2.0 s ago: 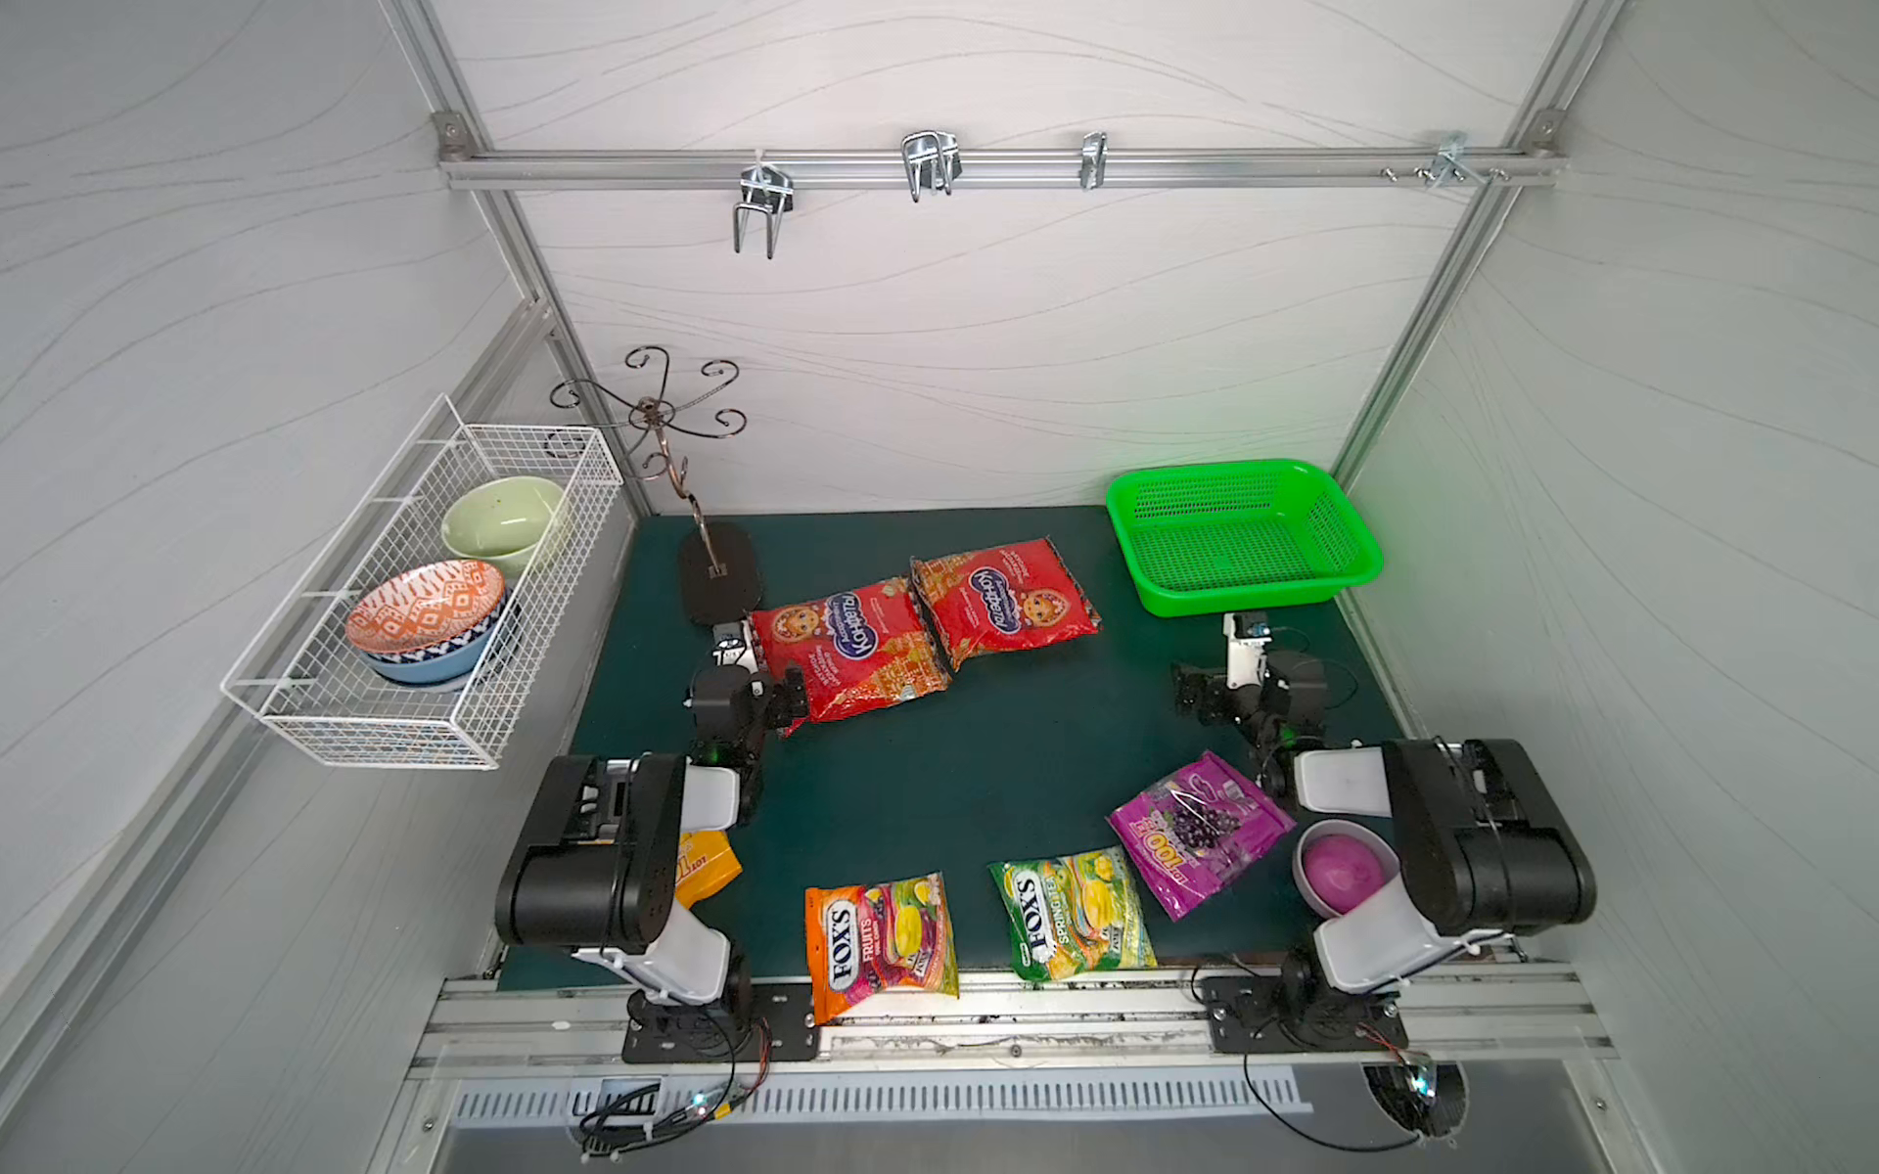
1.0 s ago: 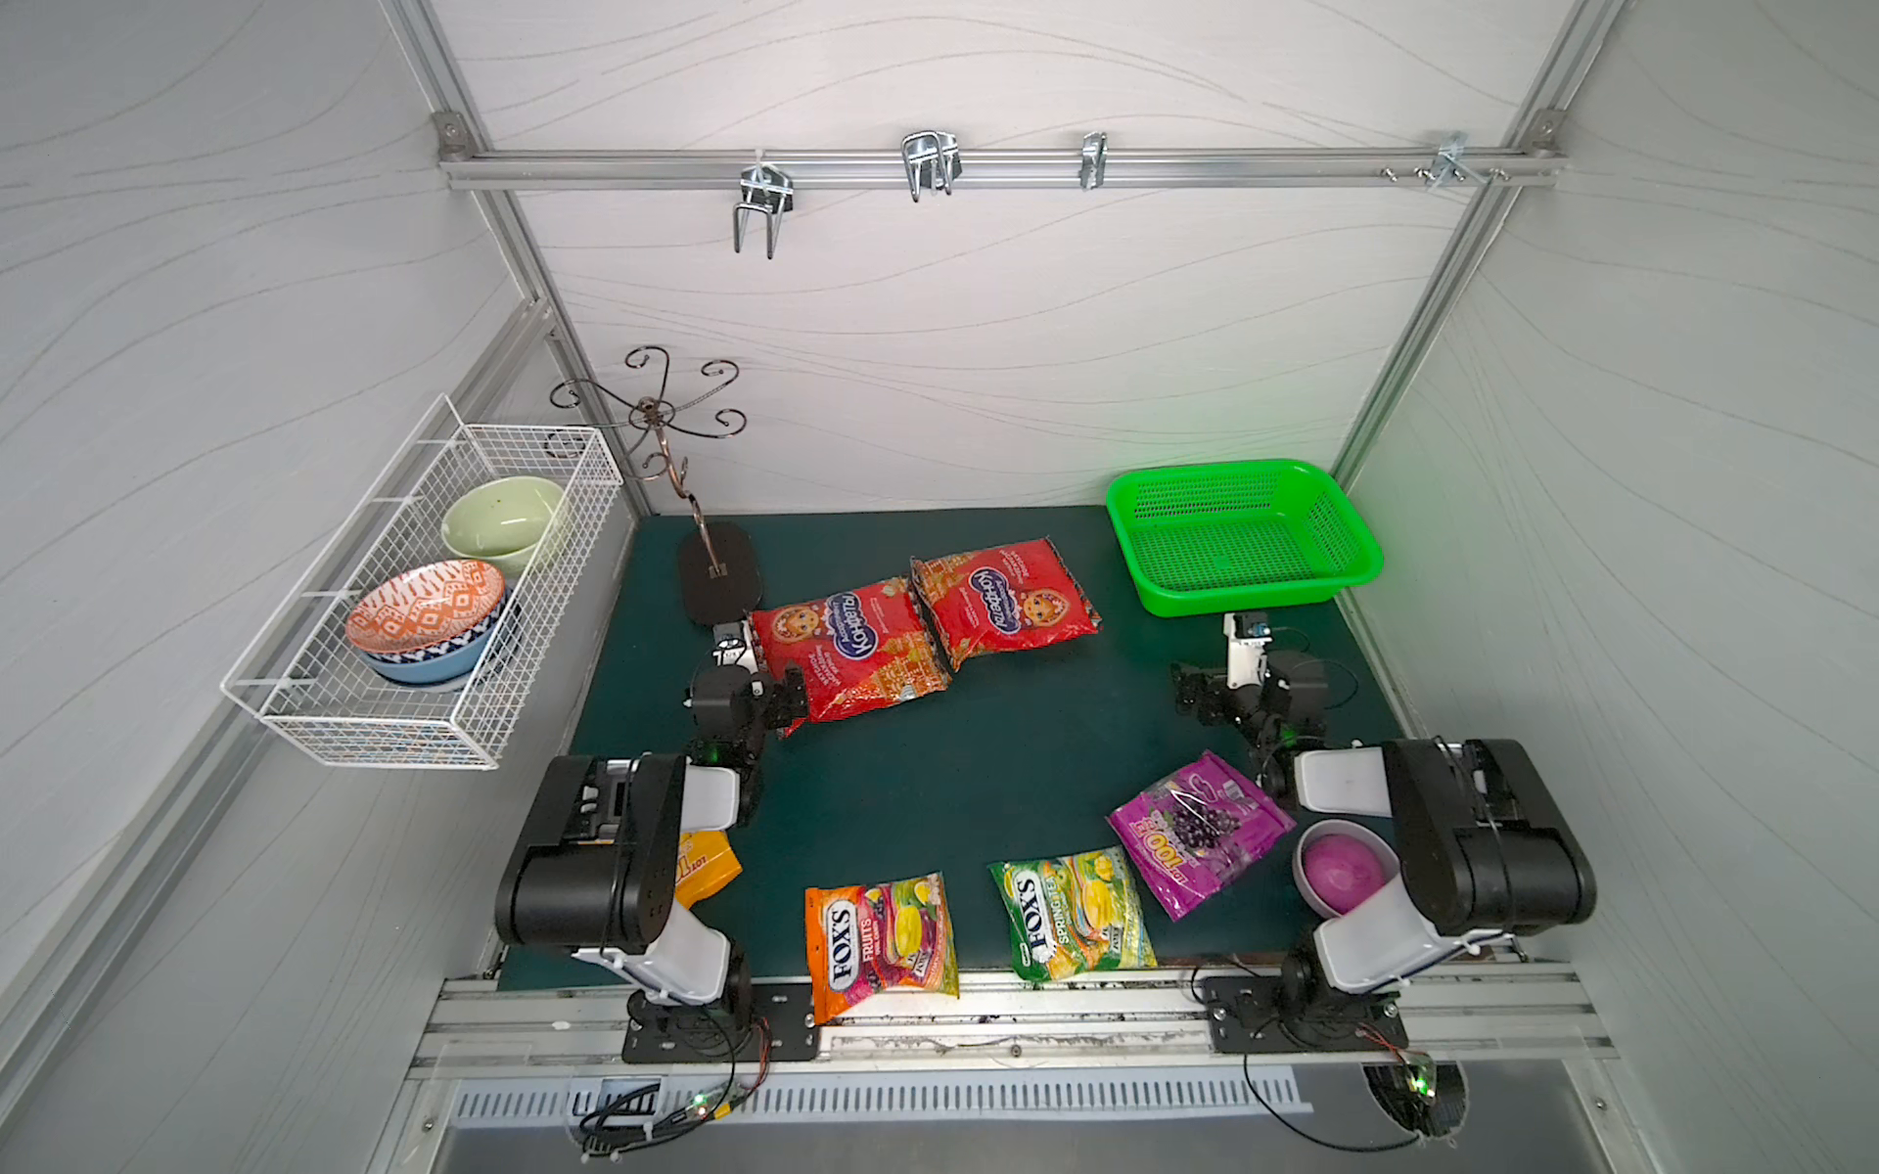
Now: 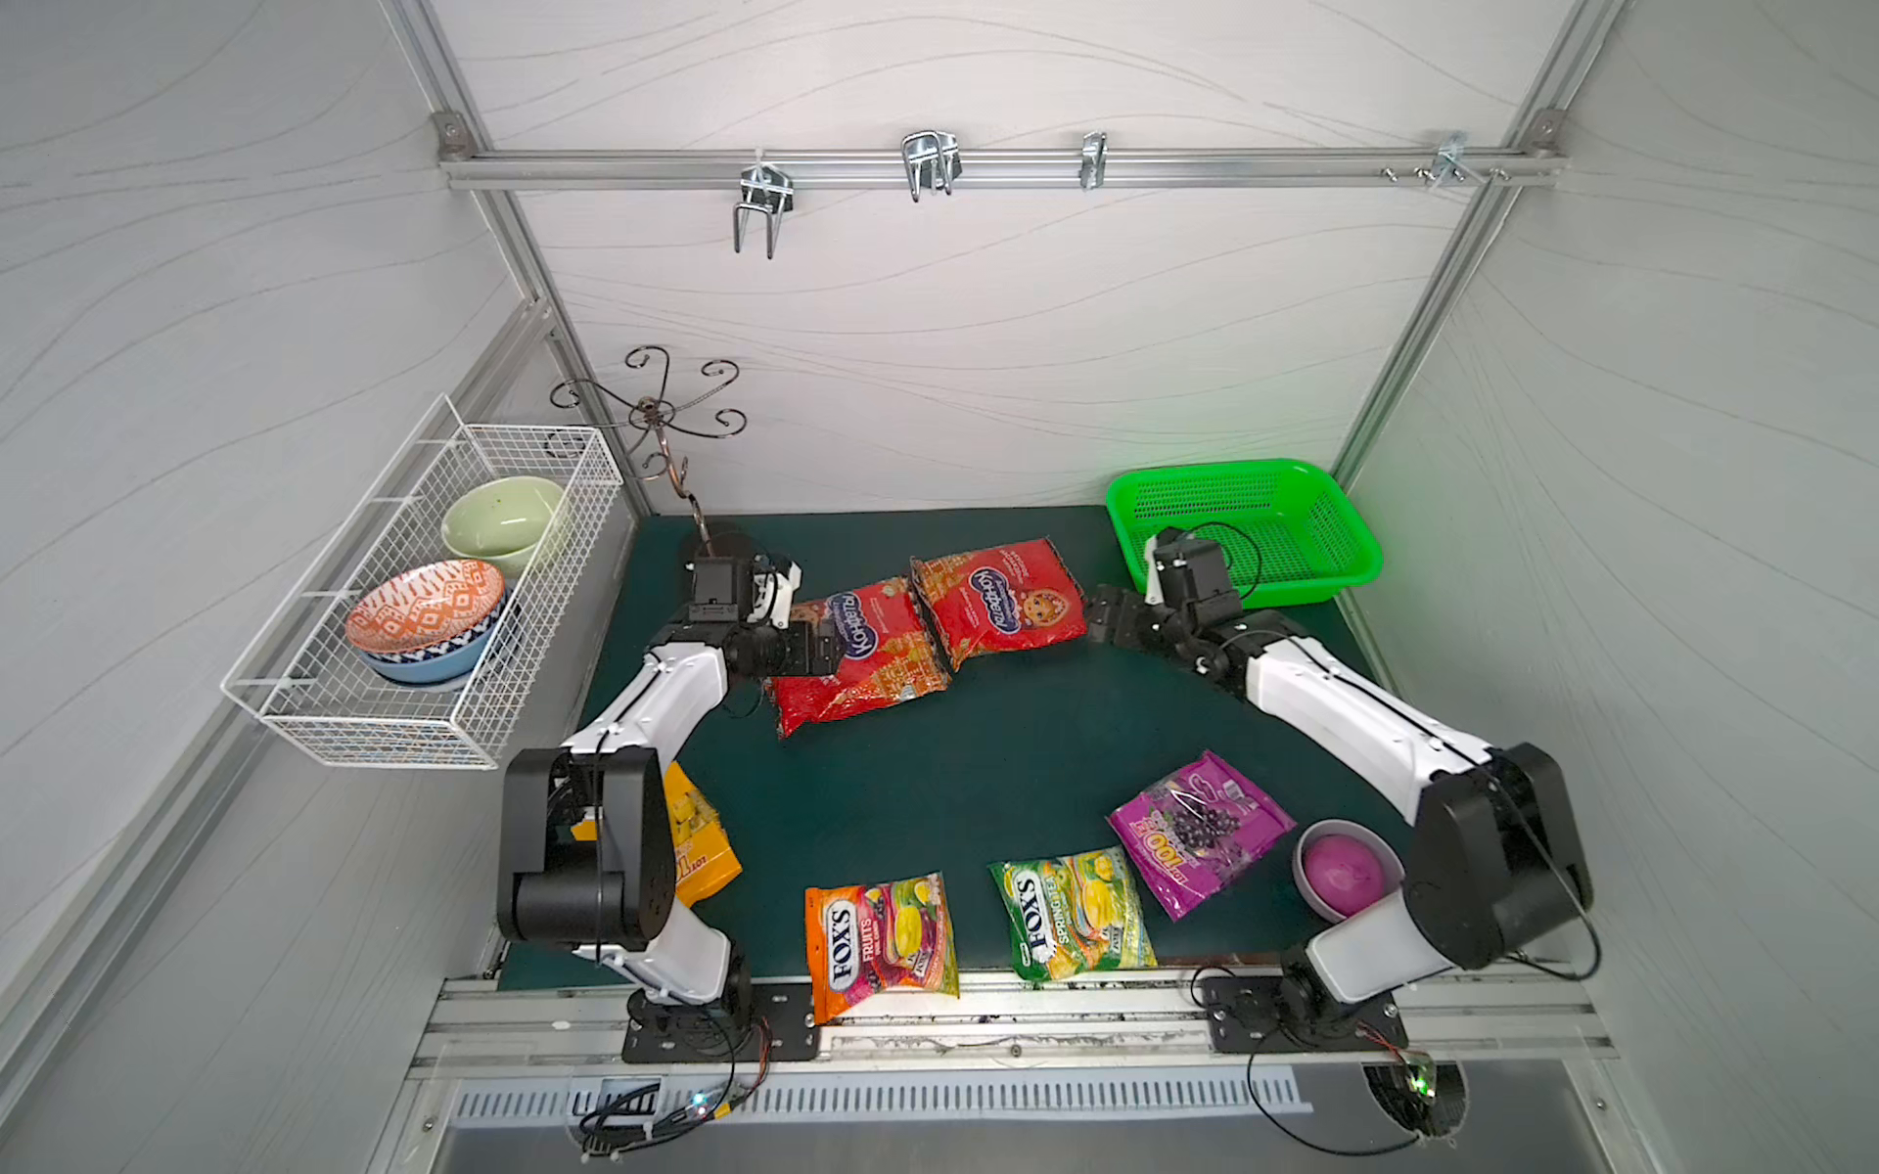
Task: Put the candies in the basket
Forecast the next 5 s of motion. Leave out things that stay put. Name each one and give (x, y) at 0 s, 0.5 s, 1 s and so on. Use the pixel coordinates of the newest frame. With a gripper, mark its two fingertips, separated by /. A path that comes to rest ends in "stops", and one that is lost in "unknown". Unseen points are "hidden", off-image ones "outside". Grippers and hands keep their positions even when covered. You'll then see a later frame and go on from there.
smaller red candy bag: (1004, 599) (1004, 599) (1004, 599) (1028, 653) (1051, 707) (1063, 733) stops
larger red candy bag: (849, 652) (849, 652) (849, 652) (849, 652) (849, 652) (849, 652) (847, 667) (840, 710) (813, 760) stops
green plastic basket: (1242, 534) (1242, 531) (1245, 528) (1245, 528) (1245, 528) (1245, 528) (1245, 528) (1248, 528) (1251, 525) (1251, 525) (1181, 549)
left gripper: (840, 666)/(837, 634) (840, 684)/(837, 655) (846, 657)/(843, 628) (838, 630)/(847, 605) (831, 602)/(851, 581) (863, 612)/(881, 589) (883, 631)/(901, 610) (893, 666)/(907, 646) (884, 710)/(898, 693) (875, 687)/(893, 666) (852, 690)/(869, 669)
right gripper: (1092, 637)/(1092, 593) (1101, 643)/(1095, 608) (1086, 634)/(1083, 616) (1105, 685)/(1103, 668) (1124, 737)/(1122, 719) (1154, 749)/(1152, 715) (1172, 681)/(1177, 639) (1139, 584)/(1148, 549) (1110, 549)/(1116, 519) (1116, 549)/(1119, 522) (1030, 576)/(1033, 558)

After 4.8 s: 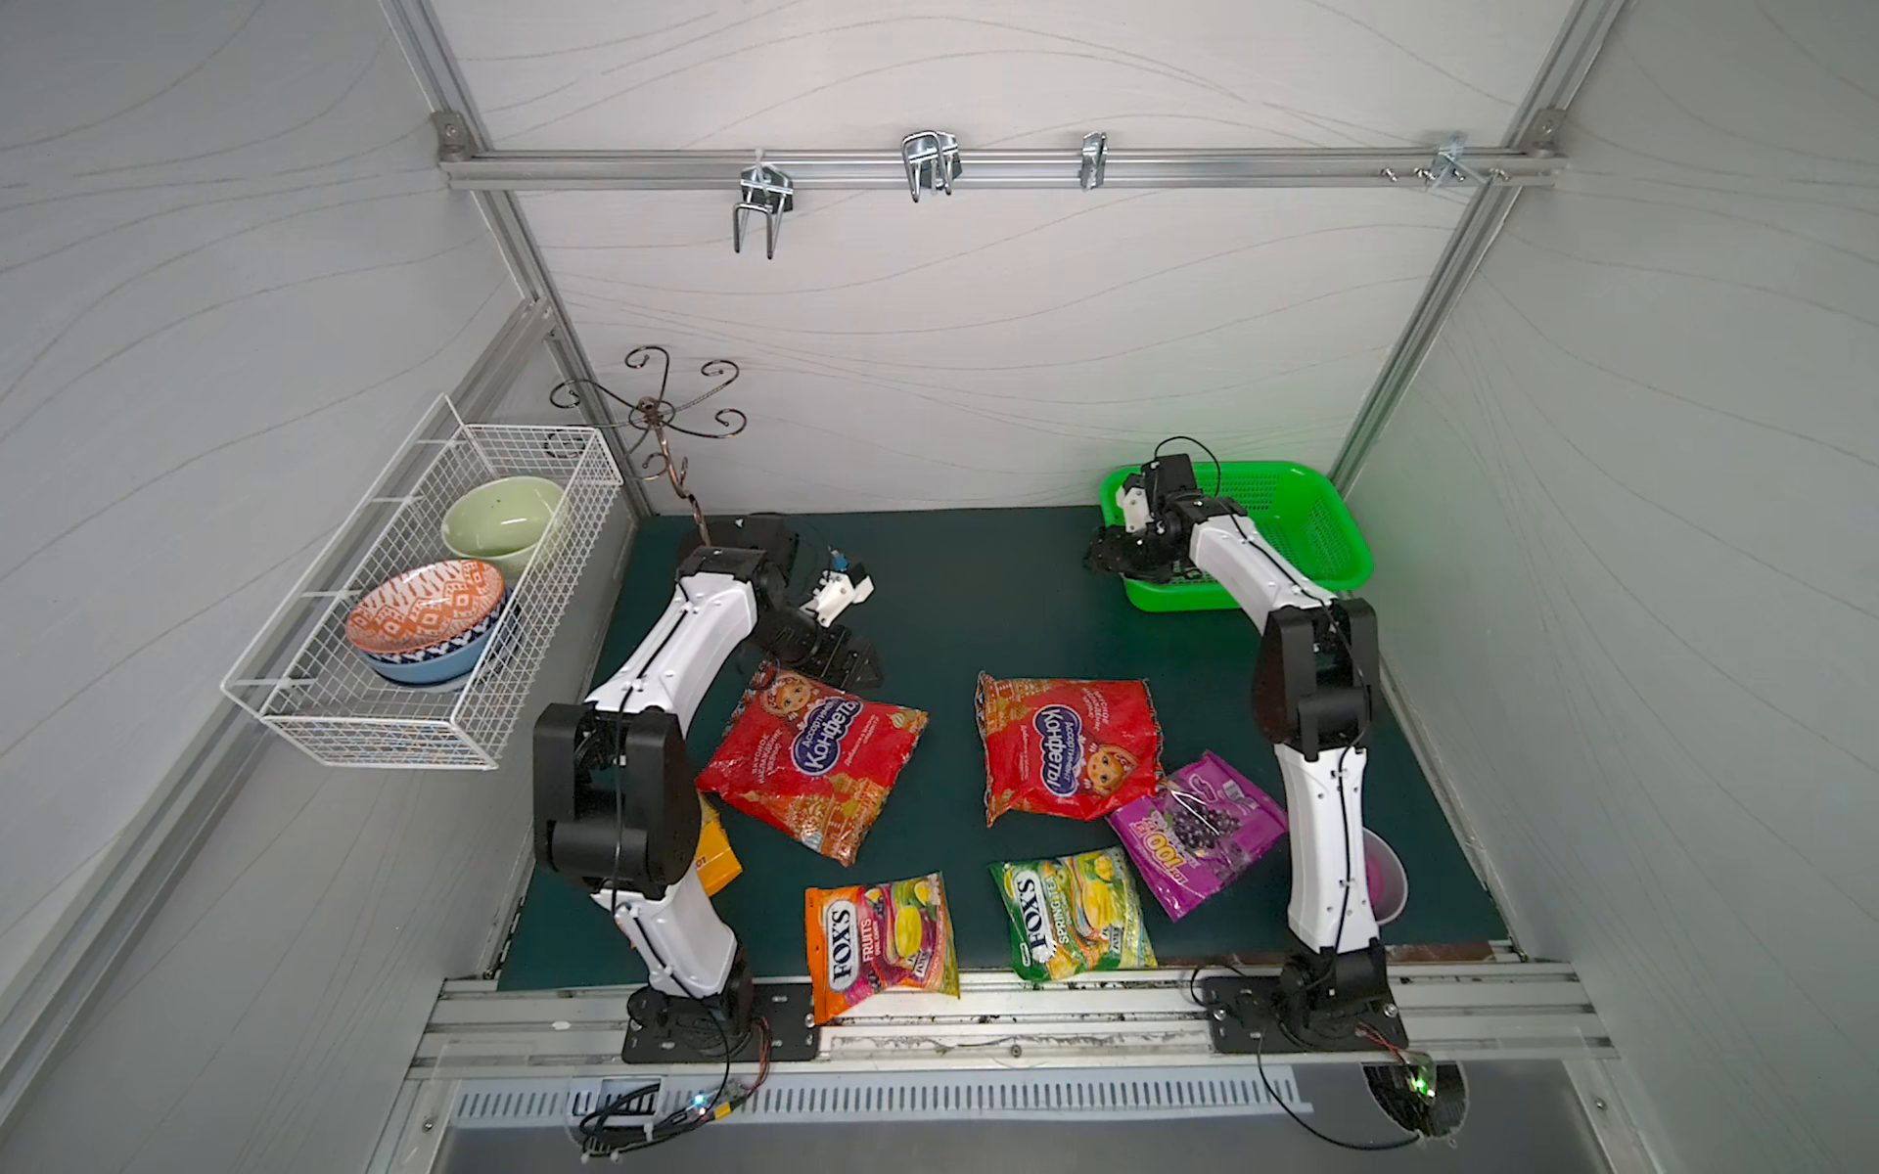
smaller red candy bag: (1069, 745) (1069, 745) (1069, 745) (1069, 745) (1069, 745) (1069, 745) (1069, 745) (1065, 745) (1052, 763) (1058, 741) (1028, 664)
green plastic basket: (1236, 534) (1098, 571) (1025, 590) stops
left gripper: (857, 687)/(875, 666) (844, 694)/(860, 672) (830, 696)/(845, 673) (871, 725)/(888, 700) (919, 745)/(937, 717) (936, 740)/(953, 710) (936, 739)/(954, 707) (936, 740)/(954, 707) (935, 747)/(954, 713) (930, 737)/(951, 704) (899, 715)/(918, 686)
right gripper: (1089, 564)/(1092, 546) (940, 594)/(943, 577) (878, 610)/(888, 581) (1017, 675)/(1020, 646) (1163, 730)/(1158, 699) (1201, 742)/(1199, 708) (1178, 737)/(1180, 704) (1150, 723)/(1151, 703) (1118, 725)/(1118, 713) (1083, 689)/(1083, 677) (1035, 605)/(1035, 593)

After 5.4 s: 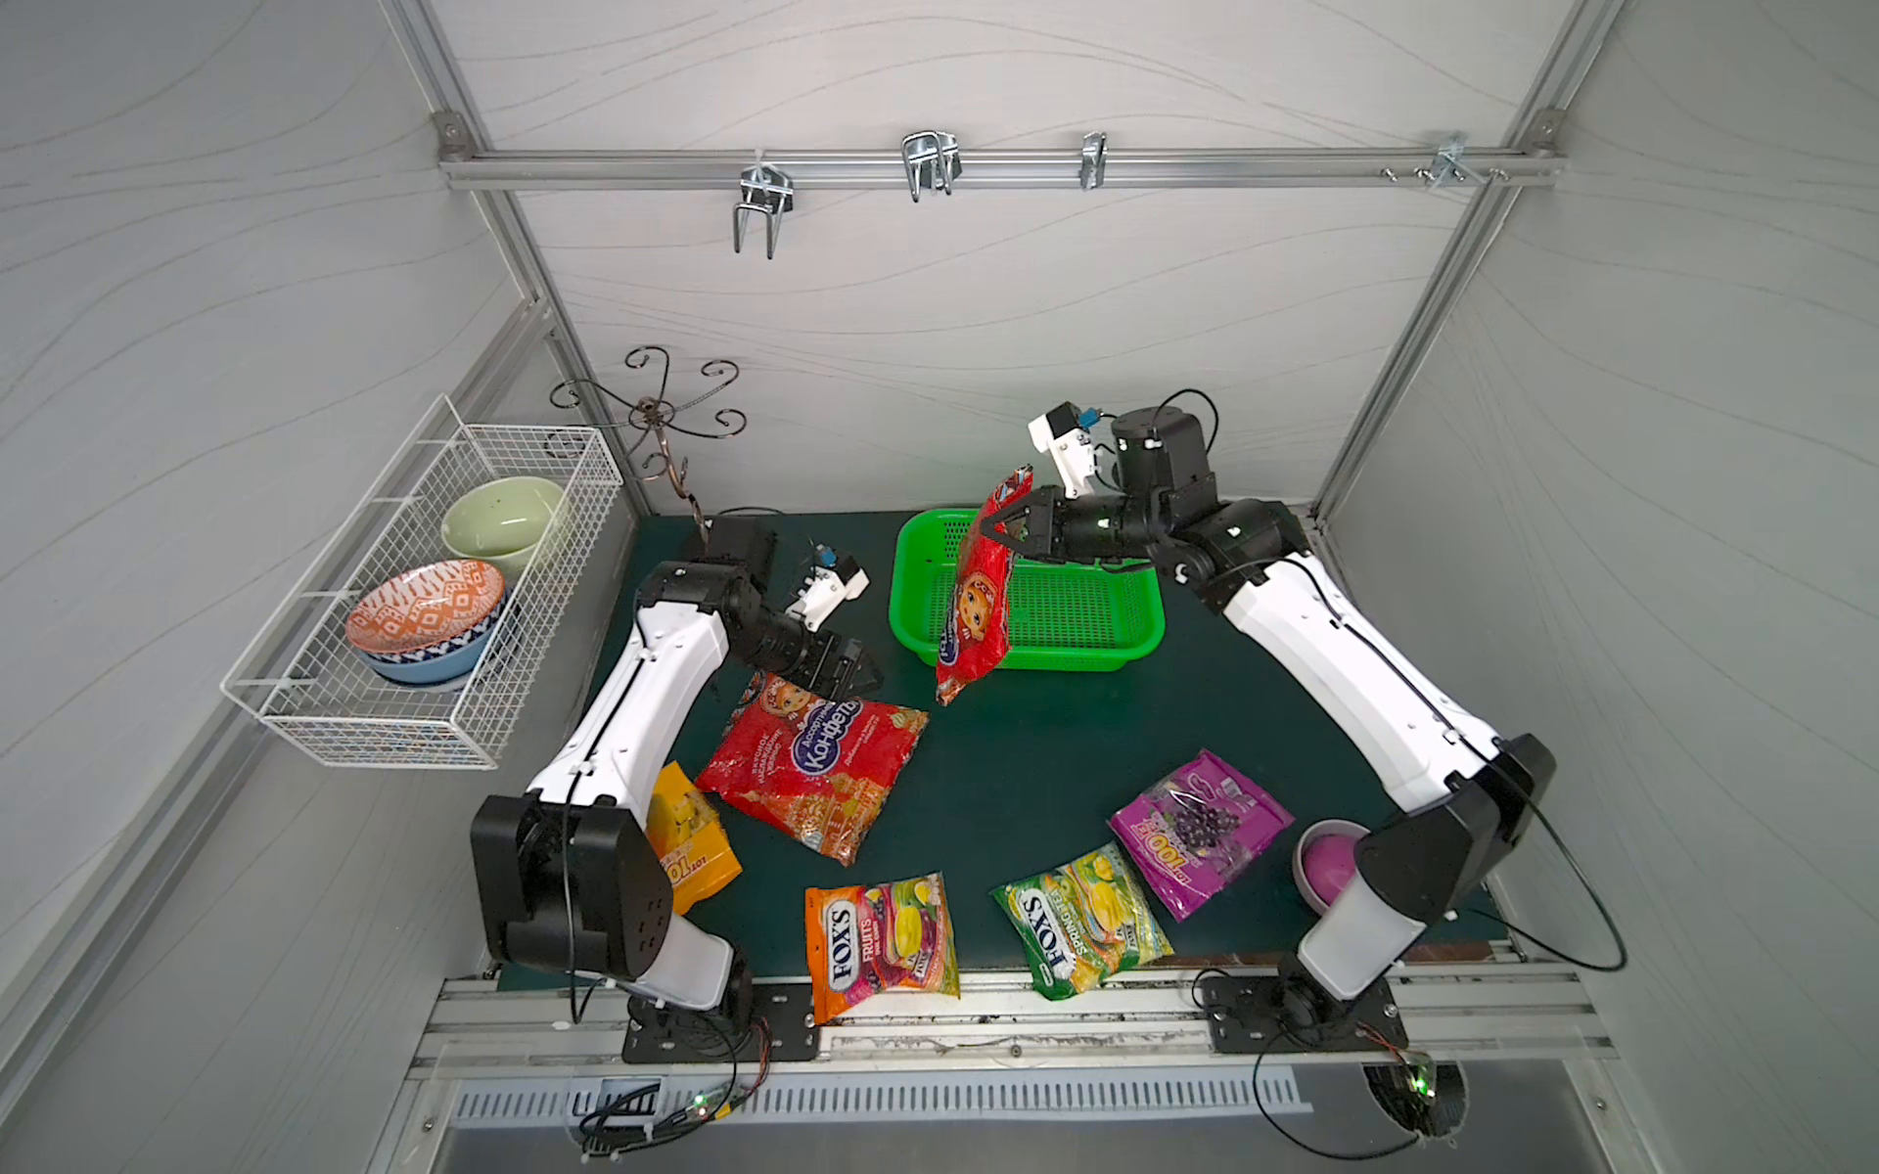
smaller red candy bag: (978, 590) (956, 581) (970, 527) (967, 534) (957, 553) (961, 556) (989, 573) (1010, 587) stops
right gripper: (989, 531)/(989, 519) (981, 505)/(981, 494) (988, 460)/(988, 448) (972, 477)/(972, 465) (951, 503)/(951, 492) (966, 504)/(966, 492) (1015, 518)/(1015, 507) (1061, 547)/(1064, 530) (1058, 573)/(1062, 545) (1035, 592)/(1039, 565) (1022, 615)/(1023, 592)

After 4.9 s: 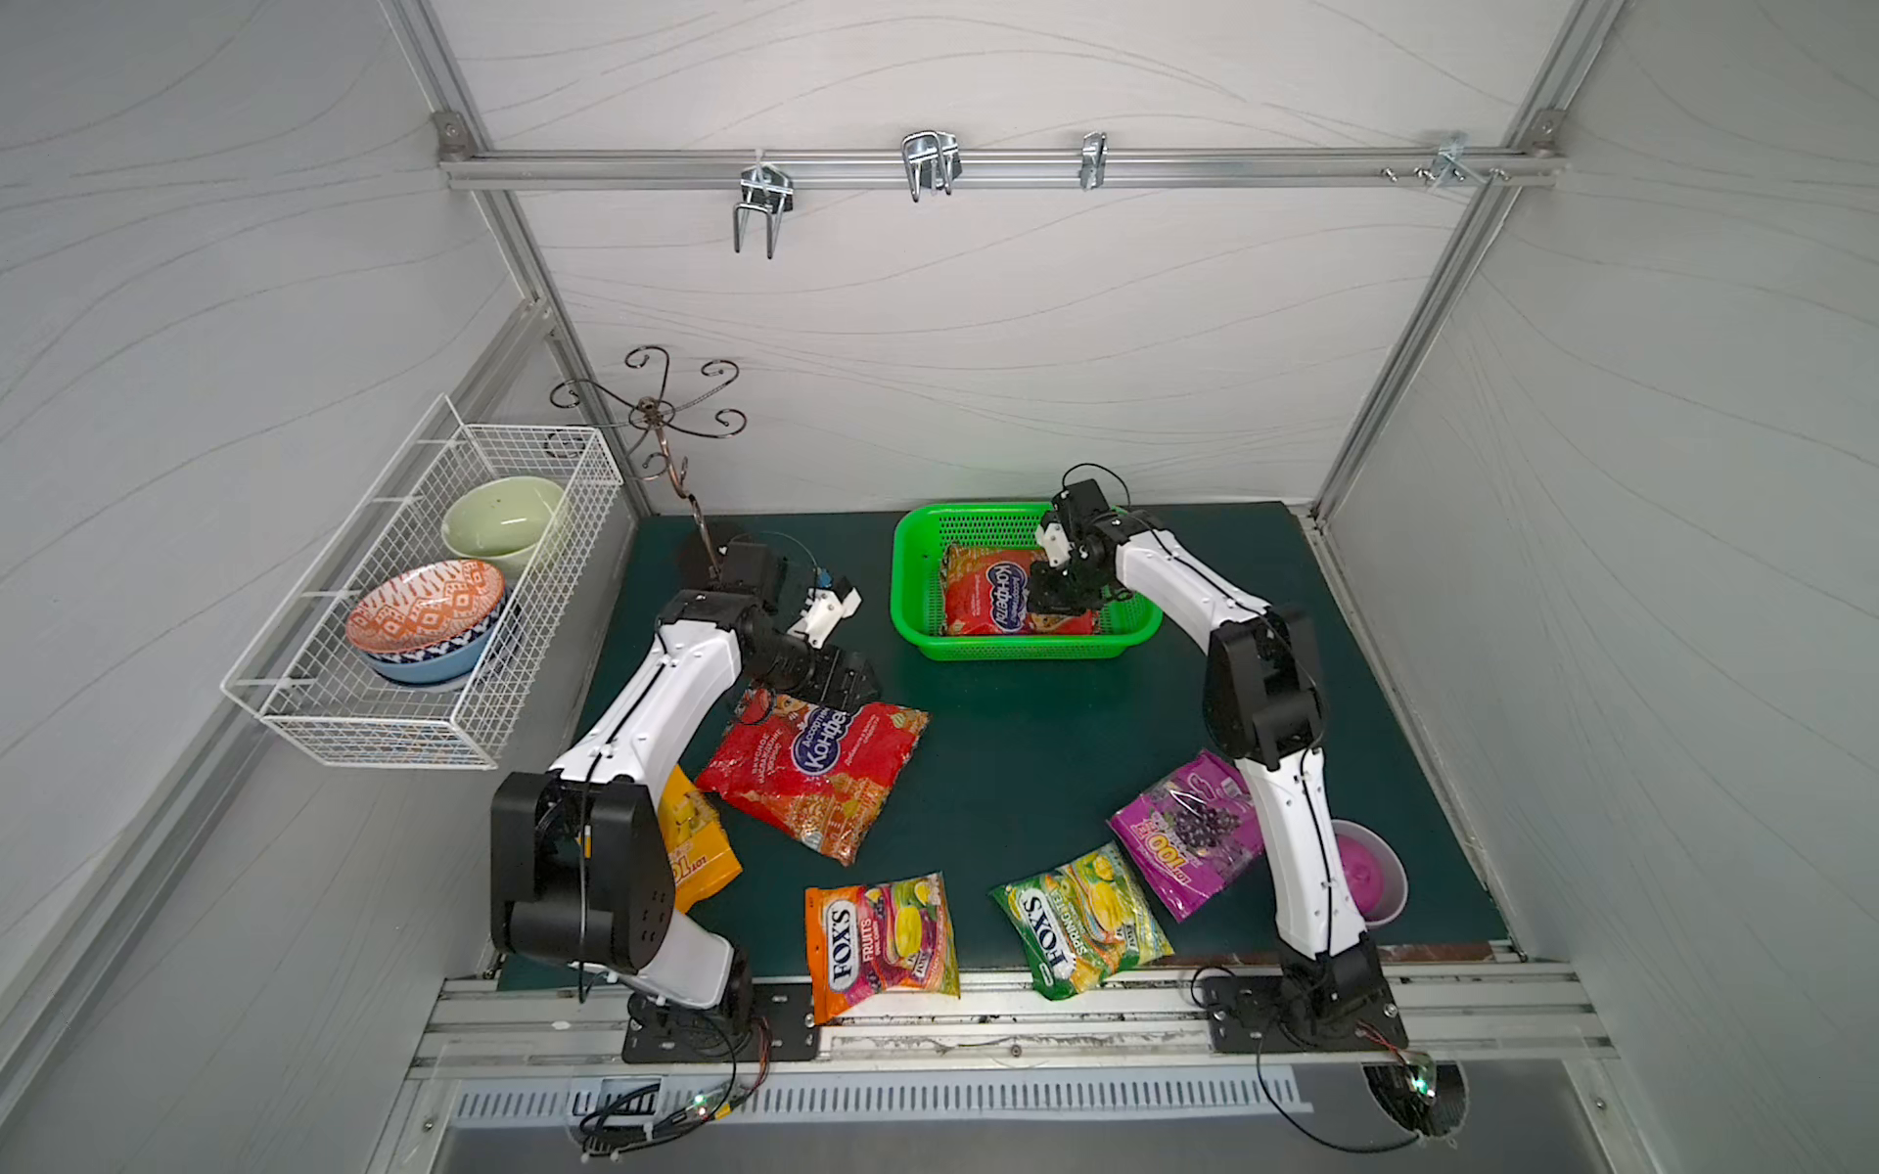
smaller red candy bag: (1019, 590) (1010, 596) (989, 628) stops
green plastic basket: (1025, 578) (1019, 581) (1004, 616) stops
left gripper: (860, 710)/(878, 684) (851, 713)/(869, 687) (843, 710)/(860, 684) (820, 717)/(839, 689) (798, 724)/(817, 694) (775, 731)/(796, 699) (775, 728)/(796, 695) (775, 725)/(796, 691) (775, 696)/(796, 663) (793, 690)/(807, 655) (796, 684)/(810, 652)
right gripper: (1030, 610)/(1033, 587) (986, 631)/(983, 610) (972, 663)/(966, 643) (944, 706)/(940, 683) (917, 749)/(915, 723) (890, 792)/(890, 763) (886, 788)/(887, 763) (882, 784)/(884, 763) (860, 745)/(863, 731) (860, 666)/(863, 652) (866, 643)/(869, 628)

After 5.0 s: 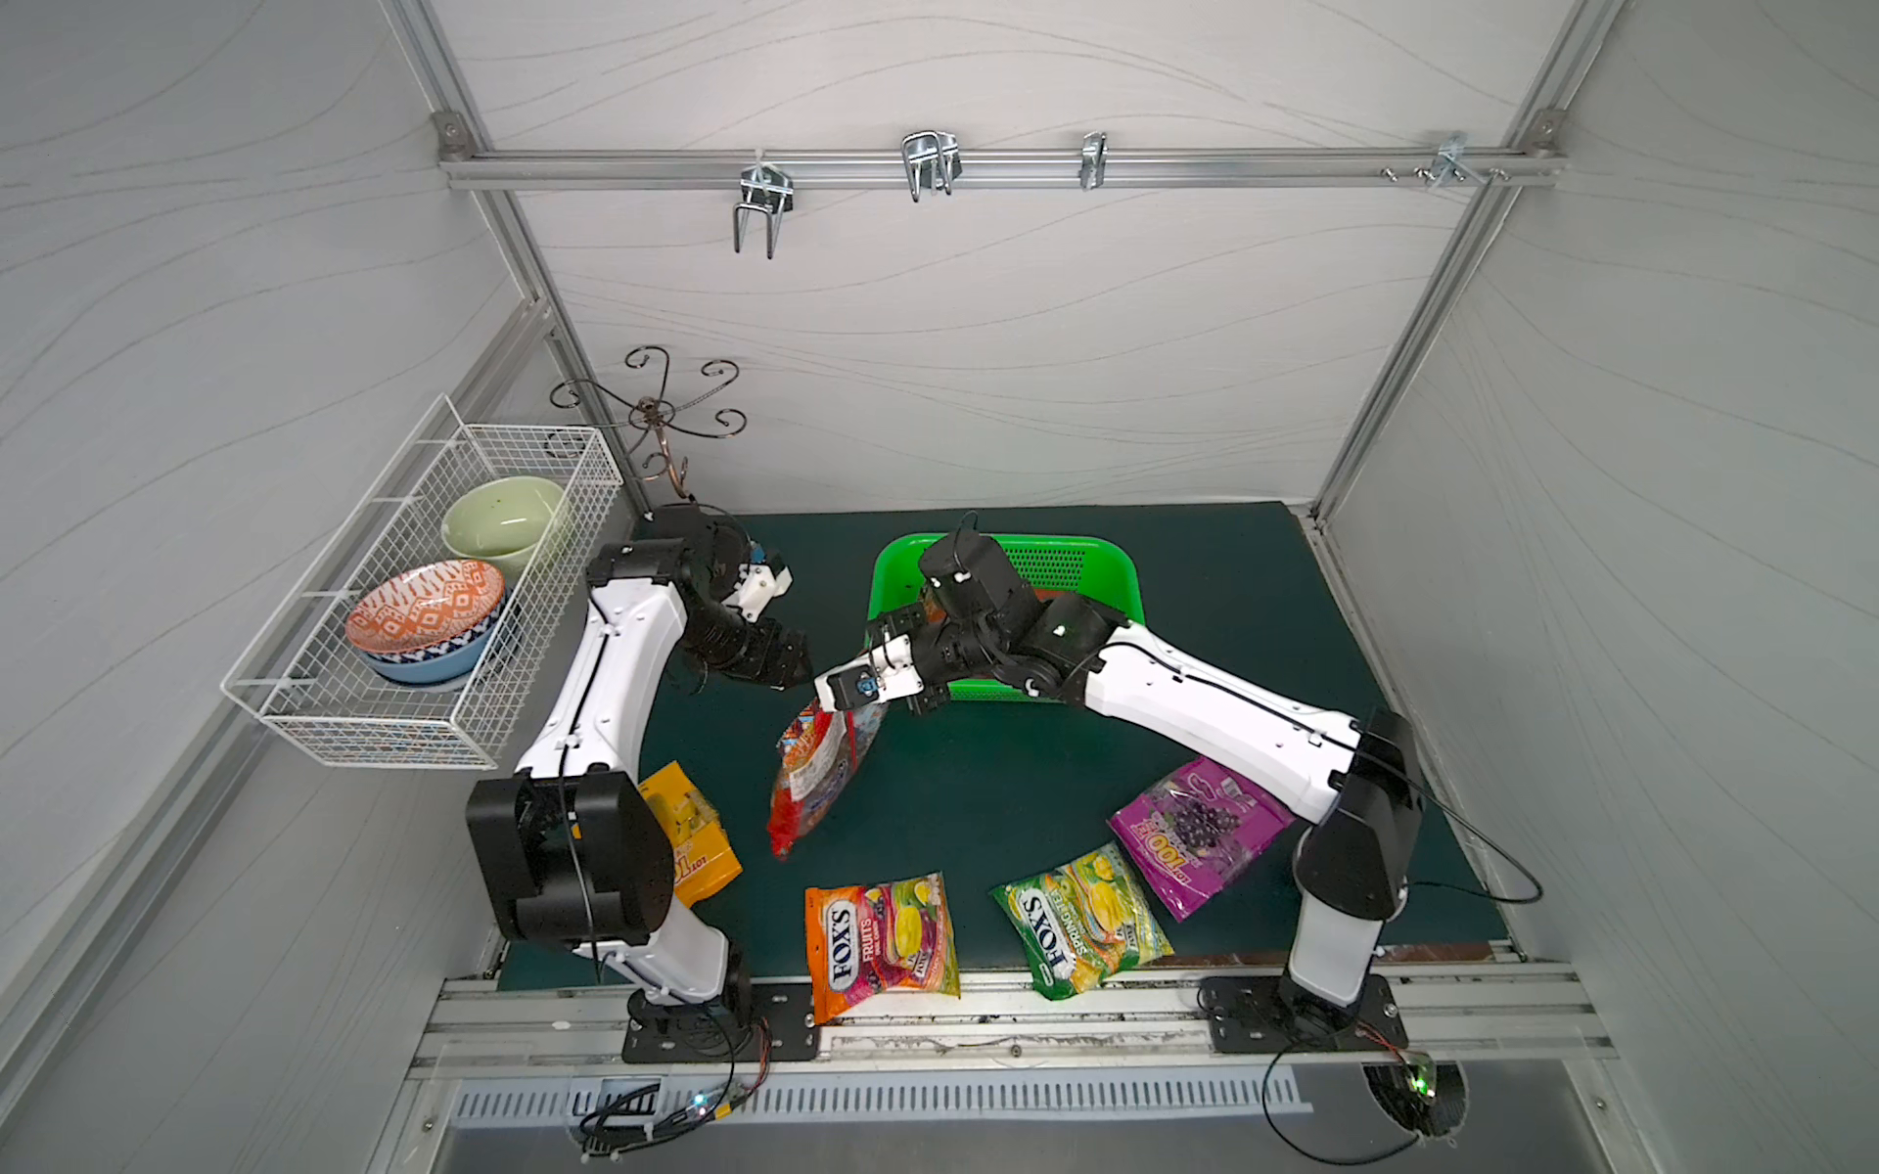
larger red candy bag: (828, 745) (872, 676) (908, 589) (918, 591) (910, 577) (936, 599) (963, 613) (981, 622) stops
left gripper: (796, 684)/(810, 652) (796, 684)/(810, 652) (796, 683)/(811, 651) (800, 680)/(815, 647) (809, 675)/(823, 643) (815, 675)/(829, 643) (825, 677)/(837, 645) (832, 679)/(843, 647) (840, 676)/(853, 645) (881, 655)/(896, 626) (938, 649)/(956, 623)
right gripper: (866, 643)/(869, 628) (894, 582)/(895, 570) (935, 513)/(935, 501) (927, 507)/(927, 495) (930, 498)/(930, 487) (977, 528)/(977, 515) (1048, 569)/(1050, 553) (1086, 587)/(1084, 569) (1048, 581)/(1038, 561) (998, 642)/(995, 625) (1030, 663)/(1030, 646)

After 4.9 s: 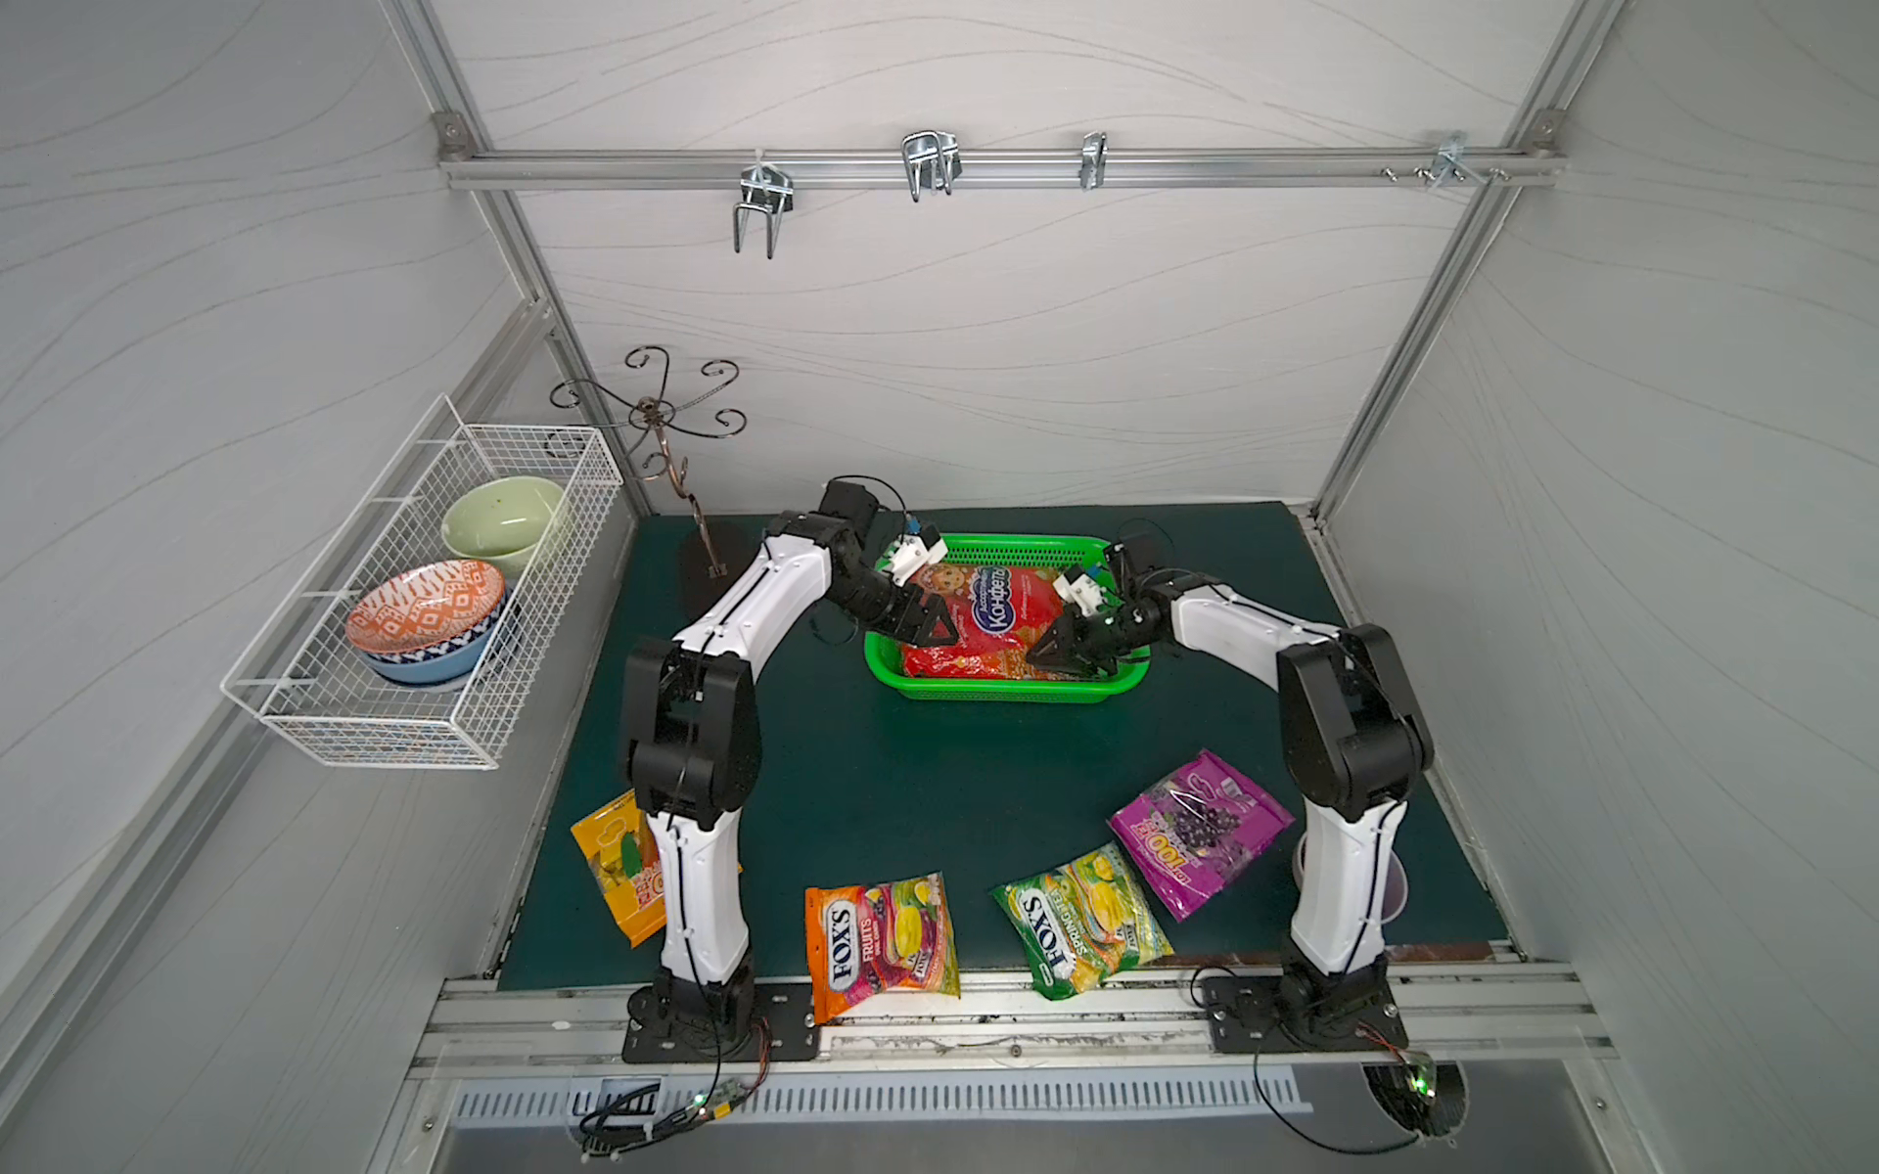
purple candy bag: (1198, 831) (1198, 831) (1198, 831) (1198, 831) (1198, 831) (1198, 831) (1187, 831) (1145, 777) stops
left gripper: (939, 646)/(957, 619) (934, 663)/(951, 637) (947, 614)/(968, 587) (954, 701)/(986, 681) (989, 763)/(1030, 740) (989, 760)/(1030, 737) (981, 760)/(1022, 737) (988, 753)/(1024, 729) (1022, 749)/(1053, 726) (1050, 753)/(1075, 736) (1052, 752)/(1074, 733)
right gripper: (1030, 663)/(1030, 646) (1030, 663)/(1028, 646) (1124, 619)/(1129, 580) (1295, 757)/(1245, 699) (1292, 792)/(1236, 713) (1286, 839)/(1216, 743) (1242, 867)/(1169, 778) (1179, 825)/(1110, 737) (1245, 781)/(1190, 695) (1270, 768)/(1213, 687) (1271, 766)/(1213, 687)

